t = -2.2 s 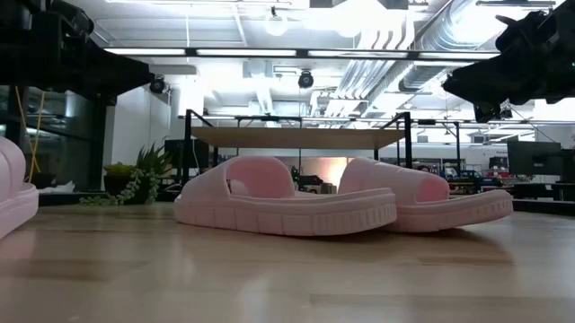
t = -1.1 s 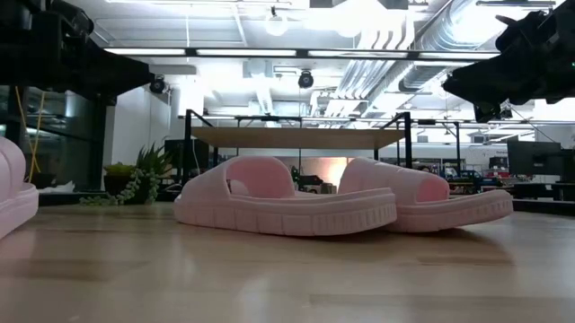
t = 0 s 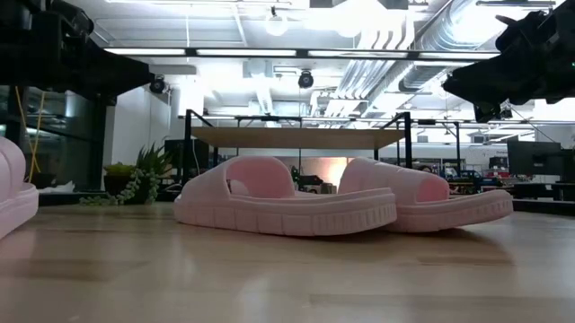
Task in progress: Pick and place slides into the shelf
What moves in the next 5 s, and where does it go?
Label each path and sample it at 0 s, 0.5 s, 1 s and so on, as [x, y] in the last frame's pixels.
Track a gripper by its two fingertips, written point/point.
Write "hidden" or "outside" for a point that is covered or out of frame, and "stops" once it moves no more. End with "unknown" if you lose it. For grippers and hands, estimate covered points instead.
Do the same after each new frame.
robot's left gripper: [155, 77]/[150, 71] [155, 77]/[150, 71] [155, 76]/[150, 69] [155, 77]/[150, 70] [154, 76]/[147, 66] [148, 41]/[139, 29] [136, 0]/outside [140, 15]/outside stops
robot's right gripper: [451, 78]/[443, 89] [451, 78]/[443, 89] [451, 79]/[443, 88] [452, 81]/[443, 86] [452, 81]/[443, 86] [453, 61]/[444, 68] [454, 30]/[448, 38] [428, 25]/[423, 31] [409, 10]/[406, 13] [431, 13]/[431, 10] [428, 40]/[429, 30]

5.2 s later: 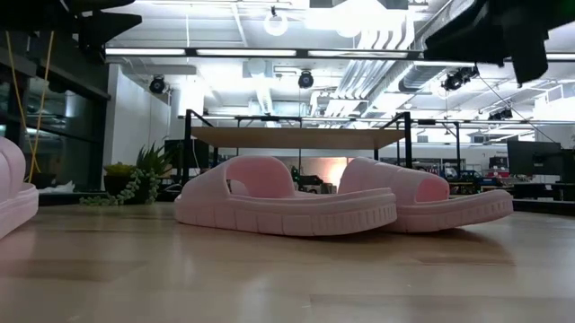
pink slide sandal: [409, 198] [409, 198] [409, 198] [409, 198] [409, 199] [409, 200] [408, 199] [402, 199] [398, 199] stops
robot's left gripper: [140, 16]/outside [140, 17]/[134, 1] [141, 19]/[135, 3] [140, 19]/[134, 2] [155, 22]/[150, 4] [190, 24]/[188, 8] [214, 8]/outside [215, 2]/outside stops
robot's right gripper: [425, 53]/[427, 43] [419, 90]/[418, 79] [434, 109]/[429, 92] [459, 155]/[450, 138] [463, 161]/[453, 144] [455, 191]/[446, 171] [431, 187]/[425, 168] [417, 190]/[413, 172] [414, 198]/[409, 181] [412, 197]/[408, 180] [408, 195]/[405, 183]

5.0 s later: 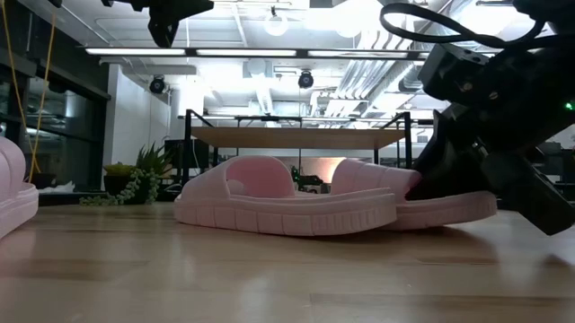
pink slide sandal: [397, 197] [396, 195] [394, 178] [392, 152] [389, 124] [386, 97] [377, 77] [377, 58] [379, 70] [371, 83] [366, 93]
robot's right gripper: [407, 194]/[405, 183] [407, 186]/[406, 186] [414, 173]/[414, 173] [422, 122]/[422, 122] [439, 105]/[439, 105] [408, 68]/[408, 68] [397, 49]/[397, 49] [399, 36]/[399, 36] [397, 50]/[397, 50] [389, 60]/[389, 60] [388, 80]/[388, 80]

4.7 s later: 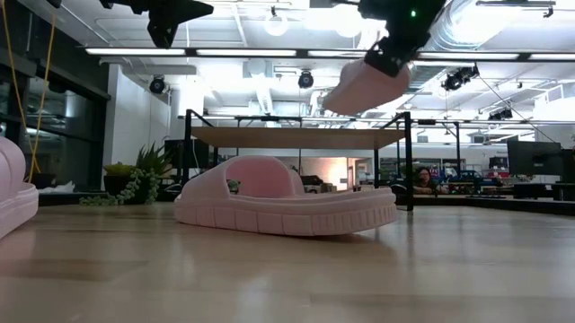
pink slide sandal: [367, 87] [365, 96] [363, 106] [361, 115] [364, 115] [367, 116] [370, 117] stops
robot's right gripper: [387, 70]/[387, 70] [384, 82]/[384, 82] [378, 83]/[378, 83] [376, 99]/[376, 99] [385, 101]/[385, 101] [387, 103]/[387, 103] [389, 106]/[389, 106] [388, 107]/[388, 107] [387, 110]/[390, 106] stops

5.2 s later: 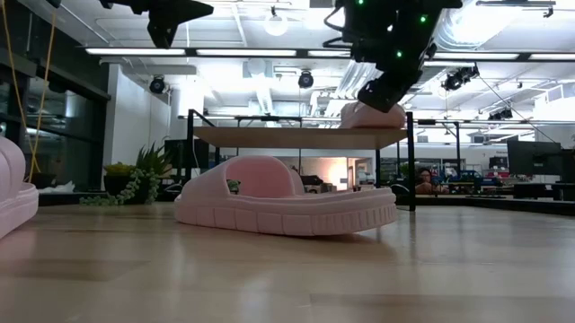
robot's left gripper: [214, 9]/outside [214, 11]/outside [214, 11]/outside [214, 11]/outside [214, 11]/outside [214, 11]/outside [214, 10]/outside [196, 1]/outside [183, 5]/outside [172, 5]/outside [140, 50]/[126, 26]
robot's right gripper: [384, 108]/[389, 102] [384, 106]/[389, 100] [385, 110]/[390, 104] [384, 104]/[390, 98] [384, 94]/[390, 89] [365, 96]/[370, 92] [352, 87]/[356, 85] [343, 77]/[347, 76] [335, 65]/[338, 67] [323, 25]/[327, 33] [323, 18]/[327, 26]

